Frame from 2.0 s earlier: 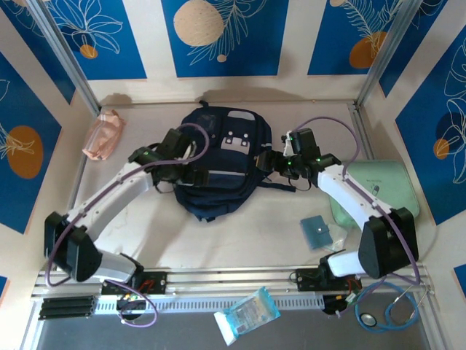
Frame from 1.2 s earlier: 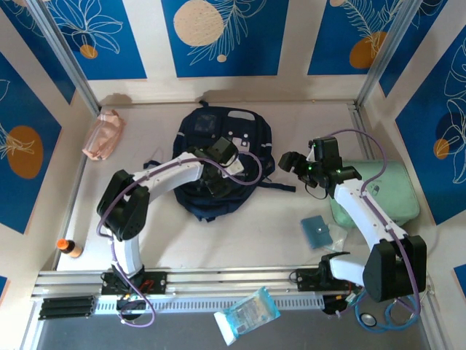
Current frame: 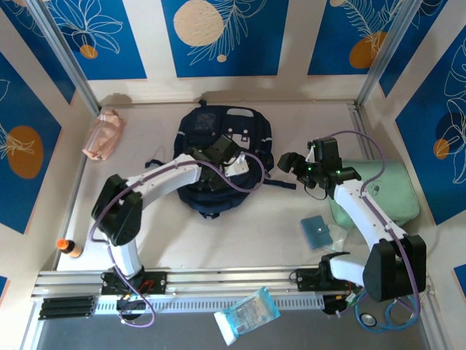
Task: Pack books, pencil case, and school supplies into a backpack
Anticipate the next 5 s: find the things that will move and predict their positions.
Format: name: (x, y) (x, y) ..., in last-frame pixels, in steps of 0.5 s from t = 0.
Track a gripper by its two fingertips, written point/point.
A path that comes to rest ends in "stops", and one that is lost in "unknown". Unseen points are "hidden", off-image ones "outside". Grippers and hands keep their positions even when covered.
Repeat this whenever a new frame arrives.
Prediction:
navy blue backpack: (223, 158) (222, 164) (221, 166) (221, 167) (220, 168) (220, 168) (220, 167) (221, 166) (221, 164) stops
left gripper: (221, 189)/(224, 187) (213, 189)/(216, 187) (210, 190)/(213, 188) (209, 192)/(212, 189) (208, 192)/(211, 190) (208, 192)/(211, 190) (209, 192)/(212, 190) (213, 188)/(216, 186) (216, 185)/(219, 182) (218, 182)/(221, 179) (219, 179)/(222, 176)
right gripper: (280, 167)/(280, 161) (267, 159)/(257, 149) (262, 159)/(253, 149) (259, 161)/(253, 152) (256, 163)/(254, 154) (257, 162)/(254, 155) (256, 163)/(255, 160) (252, 171)/(250, 168) (247, 180)/(246, 176) stops

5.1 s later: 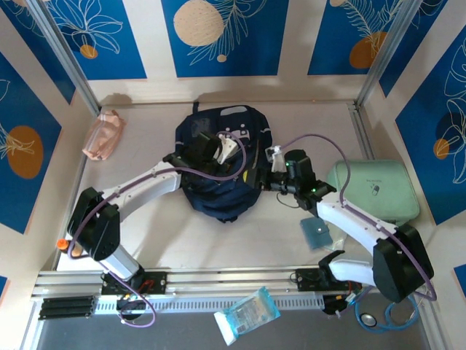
left gripper: (219, 179)/(222, 176) (217, 182)/(220, 179) (222, 187)/(223, 181) (226, 192)/(227, 184) (231, 196)/(231, 187) (233, 197)/(233, 188) (232, 195)/(232, 187) (230, 192)/(230, 187) (225, 192)/(225, 189) (211, 199)/(211, 196) (207, 203)/(207, 200)
right gripper: (245, 179)/(245, 175) (258, 177)/(244, 166) (251, 174)/(239, 164) (243, 170)/(235, 162) (240, 168)/(234, 161) (240, 168)/(234, 161) (240, 168)/(234, 161) (240, 168)/(234, 161) (240, 168)/(234, 161) (248, 168)/(242, 161) (253, 175)/(245, 165)

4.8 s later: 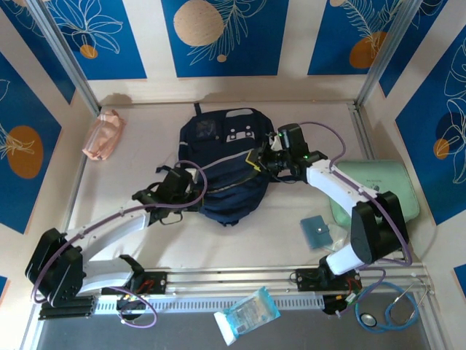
navy blue backpack: (225, 163) (232, 163) (235, 162) stops
left gripper: (202, 204)/(202, 201) (215, 201)/(215, 198) (223, 199)/(223, 196) (216, 194)/(216, 191) (207, 186)/(207, 183) (200, 167)/(200, 164) (176, 154)/(173, 147) (152, 144)/(146, 134) (135, 142)/(121, 137) (122, 146)/(103, 140) (115, 142)/(99, 137)
right gripper: (254, 168)/(248, 160) (252, 185)/(240, 171) (248, 186)/(240, 176) (249, 182)/(242, 174) (251, 179)/(244, 171) (251, 179)/(244, 171) (259, 186)/(246, 175) (267, 191)/(250, 177) (276, 186)/(263, 174) (274, 177)/(260, 166) (272, 175)/(258, 164)

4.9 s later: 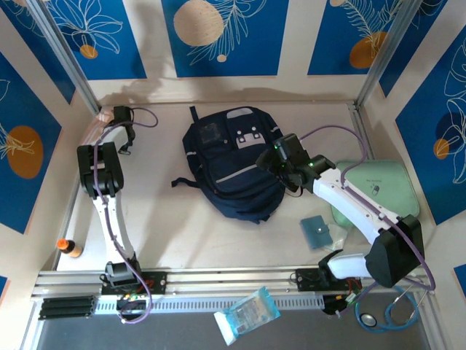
pink pencil case: (103, 135) (103, 135) (146, 134) (197, 135) (233, 151) (241, 160) (244, 163) (256, 162) (276, 158) (303, 166) (314, 170)
left gripper: (116, 143)/(98, 136) (110, 141)/(103, 137) (152, 140)/(145, 136) (199, 146)/(194, 141) (232, 159)/(228, 153) (242, 165)/(238, 160) (245, 172)/(239, 159) (245, 173)/(239, 159) (244, 169)/(240, 158) (250, 191)/(254, 182) (251, 197)/(257, 191)
right gripper: (272, 175)/(258, 164) (272, 175)/(258, 164) (273, 176)/(255, 162) (277, 176)/(254, 157) (276, 175)/(254, 153) (271, 173)/(253, 153) (269, 176)/(252, 157) (275, 173)/(263, 157) (288, 163)/(281, 154) (310, 170)/(305, 163) (320, 174)/(315, 167)

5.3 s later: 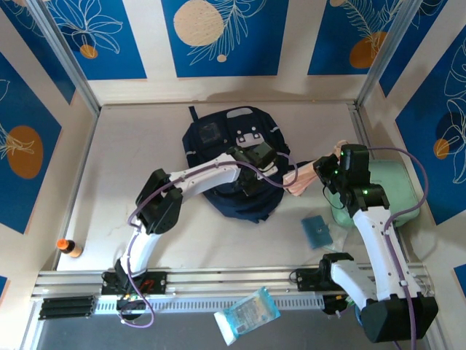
navy blue backpack: (236, 162) (236, 160) (237, 162) (240, 168) (245, 169) (248, 168) stops
pink pencil case: (314, 171) (309, 173) (294, 174) (270, 169) (257, 162) (250, 157) hidden hidden hidden hidden hidden
left gripper: (250, 194)/(254, 190) (245, 175)/(248, 172) (243, 157)/(246, 154) (248, 152)/(251, 149) (252, 151)/(255, 149) (255, 148)/(258, 145) (255, 148)/(258, 145) (255, 148)/(258, 145) (255, 148)/(258, 145) (256, 149)/(259, 146) (259, 155)/(263, 152)
right gripper: (320, 174)/(315, 167) (316, 177)/(311, 170) (301, 177)/(296, 169) (276, 170)/(270, 162) (268, 164)/(263, 156) (263, 163)/(257, 154) (266, 169)/(256, 156) (264, 173)/(254, 157) (259, 171)/(251, 155) (266, 174)/(258, 158) (285, 178)/(276, 163)

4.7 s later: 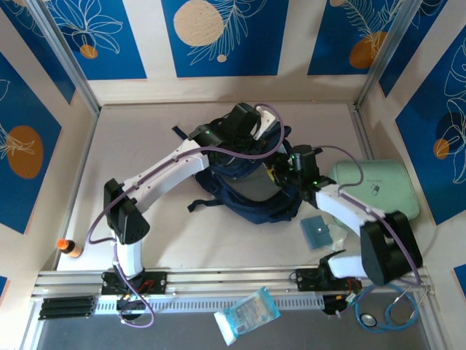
navy blue backpack: (248, 166) (248, 166) (247, 166) (247, 166) (247, 166) (245, 163) (219, 160) stops
left gripper: (257, 150)/(260, 147) (261, 160)/(265, 155) (245, 163)/(244, 153) (212, 172)/(220, 156) (206, 173)/(216, 157) (205, 171)/(212, 160) (186, 180)/(191, 171) (189, 182)/(195, 174) (192, 182)/(198, 174) stops
right gripper: (275, 181)/(264, 163) (293, 176)/(285, 162) (288, 181)/(275, 167) (286, 184)/(268, 167) (285, 186)/(266, 168) (280, 186)/(264, 169) (264, 153)/(244, 139) (271, 149)/(259, 139) (224, 188)/(220, 177) (209, 195)/(205, 186) (208, 192)/(204, 185)

